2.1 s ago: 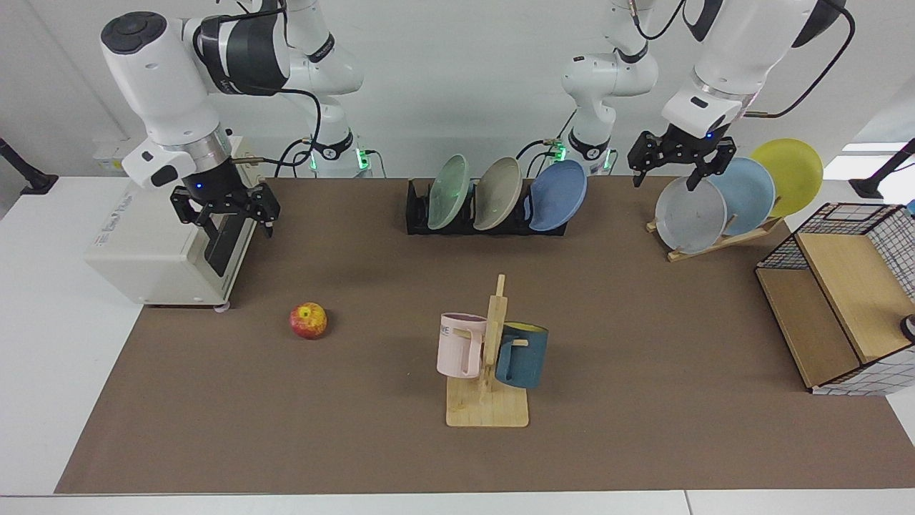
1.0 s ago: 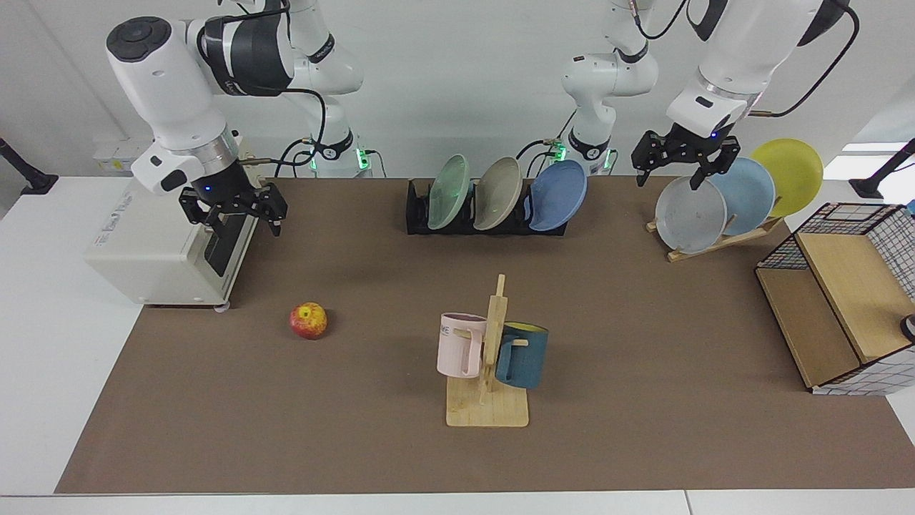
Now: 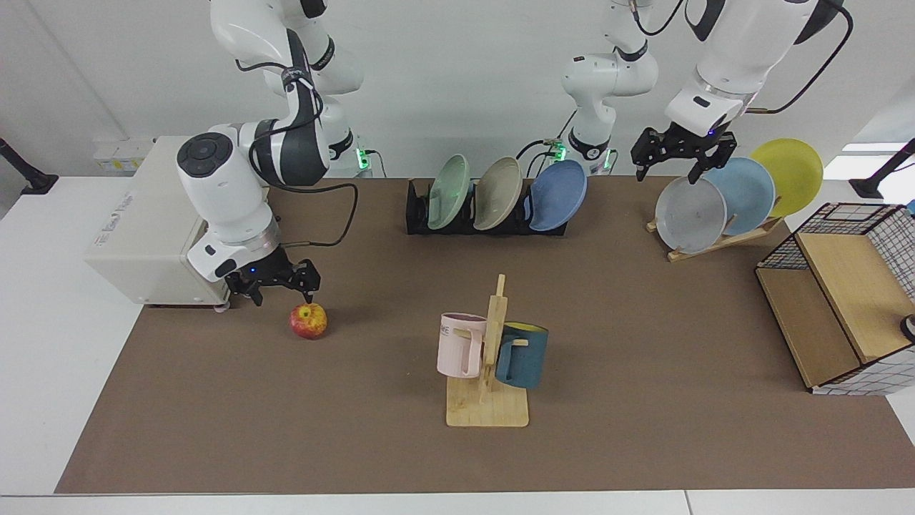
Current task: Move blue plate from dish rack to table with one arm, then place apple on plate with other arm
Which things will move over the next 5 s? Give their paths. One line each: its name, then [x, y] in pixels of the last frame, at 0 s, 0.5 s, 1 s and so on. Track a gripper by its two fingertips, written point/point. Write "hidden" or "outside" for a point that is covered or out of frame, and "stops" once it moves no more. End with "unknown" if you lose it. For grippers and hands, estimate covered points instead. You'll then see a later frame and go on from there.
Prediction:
red-yellow apple: [307, 320] [307, 320] [307, 320] [307, 320] [307, 320] [306, 320] [301, 312] [295, 293] [291, 269] stops
blue plate: [556, 195] [556, 195] [556, 195] [553, 194] [550, 192] [555, 195] [569, 197] [568, 223] [558, 267] [522, 280] [489, 277]
robot's left gripper: [641, 178]/[689, 180] [605, 176]/[646, 180] [567, 186]/[603, 192] [551, 183]/[585, 188] [558, 186]/[570, 188] [570, 188]/[574, 188] [585, 183]/[588, 184] [603, 203]/[606, 203] [586, 264]/[589, 264] [551, 279]/[553, 280] [510, 271]/[515, 273]
robot's right gripper: [262, 302]/[308, 300] [274, 319]/[318, 317] [286, 326]/[326, 324] [288, 324]/[328, 323] [290, 326]/[329, 325] [294, 327]/[326, 326] [288, 321]/[322, 319] [282, 297]/[318, 295] [275, 273]/[313, 271] stops

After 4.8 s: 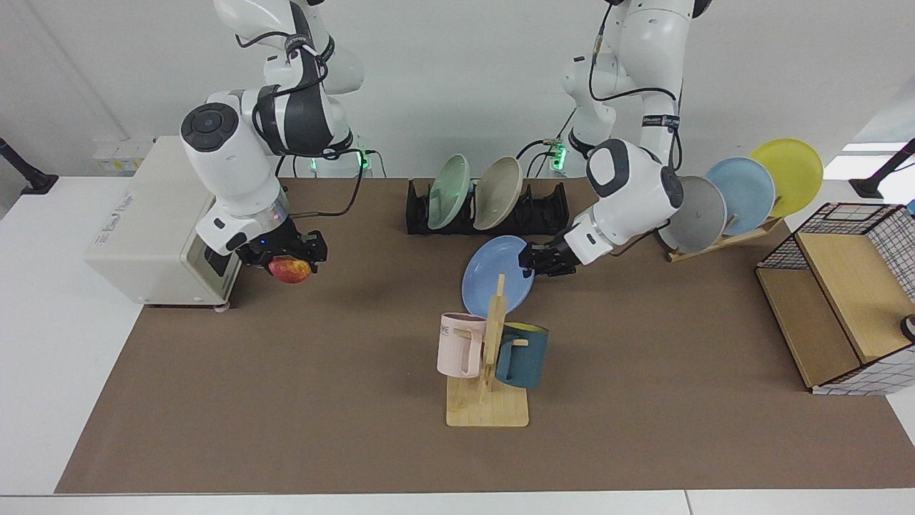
red-yellow apple: [290, 266] [290, 266] [290, 266] [300, 265] [342, 264] [424, 270] [466, 267] stops
blue plate: [497, 276] [476, 279] [469, 285] stops
robot's left gripper: [524, 274]/[527, 276] [499, 271]/[511, 275] [504, 273]/[519, 277] [559, 239]/[589, 244] [609, 197]/[655, 201] [636, 183]/[684, 184] stops
robot's right gripper: [276, 272]/[314, 270] [276, 272]/[314, 270] [276, 272]/[314, 270] [287, 271]/[325, 269] [326, 269]/[363, 267] [407, 277]/[441, 276] [451, 272]/[483, 273] [455, 277]/[486, 278] [450, 279]/[480, 281] [447, 270]/[484, 272] [400, 272]/[443, 271]

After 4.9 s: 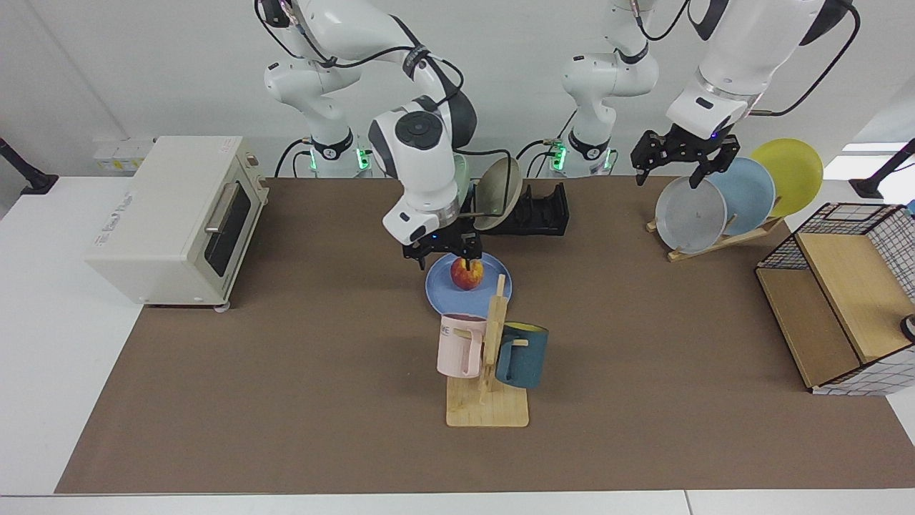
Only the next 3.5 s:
robot's right gripper: [422, 267]/[464, 268] [329, 289]/[374, 285] [262, 275]/[310, 271] [232, 238]/[282, 235] [240, 231]/[289, 228] [238, 243]/[288, 240] [230, 240]/[279, 238] [227, 239]/[276, 237]

